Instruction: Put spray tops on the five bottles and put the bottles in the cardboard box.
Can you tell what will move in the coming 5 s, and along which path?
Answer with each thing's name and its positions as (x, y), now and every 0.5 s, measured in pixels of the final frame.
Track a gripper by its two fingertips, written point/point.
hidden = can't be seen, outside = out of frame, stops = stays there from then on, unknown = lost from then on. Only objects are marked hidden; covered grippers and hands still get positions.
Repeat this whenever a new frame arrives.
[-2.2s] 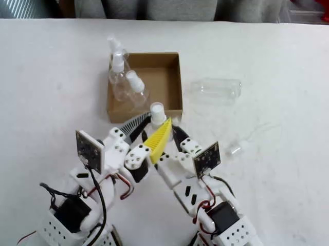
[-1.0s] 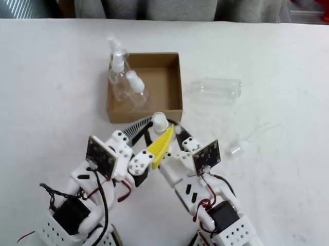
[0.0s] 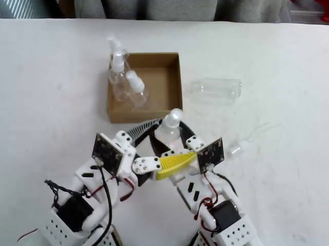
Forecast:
clear plastic bottle: (168, 133) (167, 133) (167, 132) (168, 130) (179, 119) (190, 111) (190, 99) (179, 81) (173, 68) (174, 58) (173, 54)
white spray top: (173, 118) (171, 119) (172, 118) (174, 117) (189, 112) (198, 112) (193, 101) (178, 75) (172, 56) (175, 45) (175, 40)
left gripper: (162, 120)/(196, 153) (159, 120)/(195, 152) (155, 105)/(197, 138) (135, 95)/(176, 116) (113, 99)/(131, 103) (105, 117)/(108, 117) (98, 126)/(101, 127) (94, 125)/(97, 126) stops
right gripper: (151, 131)/(177, 120) (150, 130)/(177, 120) (151, 127)/(178, 120) (152, 126)/(180, 120) (164, 114)/(187, 107) (173, 104)/(195, 95) (172, 90)/(195, 79) (161, 72)/(184, 62) (158, 59)/(180, 52) (160, 48)/(182, 45) (160, 44)/(181, 41)

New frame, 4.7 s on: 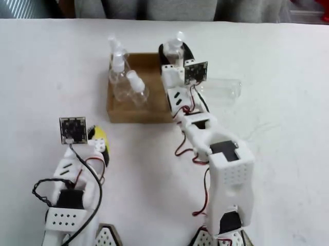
clear plastic bottle: (174, 55) (172, 53) (170, 57) (169, 59) (168, 60) (167, 61) (168, 62) (169, 64) stops
white spray top: (176, 41) (175, 39) (173, 42) (171, 44) (169, 44) (169, 44) (170, 43) (173, 44) stops
right gripper: (161, 45)/(182, 42) (159, 44)/(180, 41) (158, 48)/(178, 46) (157, 51)/(177, 48) (157, 51)/(176, 48) (156, 51)/(176, 49) (157, 52)/(177, 48) (157, 53)/(182, 49) (156, 55)/(187, 50) (156, 52)/(189, 48) (158, 45)/(191, 43)

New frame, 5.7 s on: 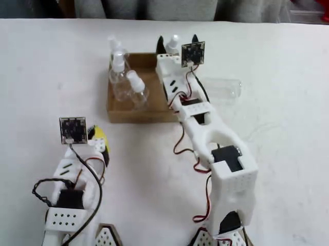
clear plastic bottle: (217, 89) (217, 89) (217, 89) (217, 89) (217, 89) (217, 89) (217, 90) (222, 81) (238, 65) (241, 88) (206, 141)
right gripper: (161, 35)/(195, 34) (180, 39)/(217, 40) (198, 43)/(239, 46) (227, 74)/(259, 68) (224, 92)/(245, 72) (216, 97)/(231, 72) (213, 102)/(224, 76) (218, 95)/(227, 71) (229, 81)/(240, 56) (231, 107)/(242, 79) (201, 158)/(207, 130)

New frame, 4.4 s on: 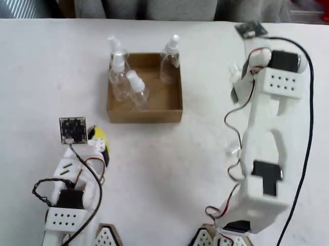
clear plastic bottle: (250, 74) (208, 142) (202, 139) (196, 136) (209, 134) (287, 160) hidden hidden hidden hidden hidden
left gripper: (94, 126)/(97, 126) (94, 126)/(97, 126) (94, 127)/(97, 127) (94, 128)/(98, 128) (95, 129)/(98, 129) (107, 126)/(111, 125) (147, 129)/(150, 130) (185, 131)/(188, 132) (222, 136)/(229, 143) (246, 138)/(262, 161) (245, 134)/(257, 148)
right gripper: (238, 94)/(250, 66) (203, 159)/(208, 130) (194, 156)/(205, 129) (185, 153)/(201, 129) (194, 152)/(214, 129) (271, 168)/(295, 156) (309, 199)/(326, 196) (318, 210)/(328, 209) (317, 212)/(328, 210) (312, 210)/(328, 207) (308, 208)/(328, 203)

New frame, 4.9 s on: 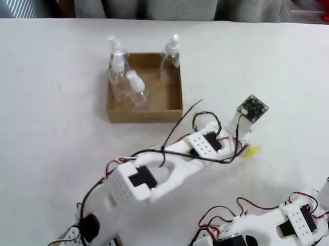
left gripper: (245, 133)/(259, 149) (242, 138)/(251, 148) (236, 141)/(242, 148) (229, 144)/(233, 149) (193, 155)/(196, 160) (121, 180)/(123, 186) (113, 172)/(116, 178) (105, 165)/(109, 170) (109, 174)/(113, 179) (102, 178)/(106, 182) (105, 174)/(109, 178)

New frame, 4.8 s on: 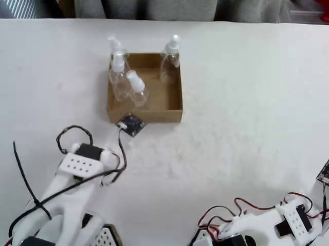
white spray top: hidden hidden hidden hidden hidden (112, 159) (127, 147) stops
left gripper: (103, 173)/(107, 177) (107, 175)/(111, 180) (111, 177)/(115, 182) (114, 179)/(118, 184) (101, 169)/(105, 173) (103, 153)/(111, 155) (105, 137)/(117, 139) (107, 133)/(125, 135) (110, 133)/(131, 135) (112, 137)/(136, 140) (114, 142)/(140, 145)
right gripper: (306, 207)/(328, 203) (305, 206)/(328, 202) (303, 205)/(327, 201) (301, 204)/(325, 200) (301, 204)/(325, 200) (301, 203)/(325, 199) (299, 202)/(323, 198) (297, 200)/(321, 196) (296, 199)/(320, 195) stops

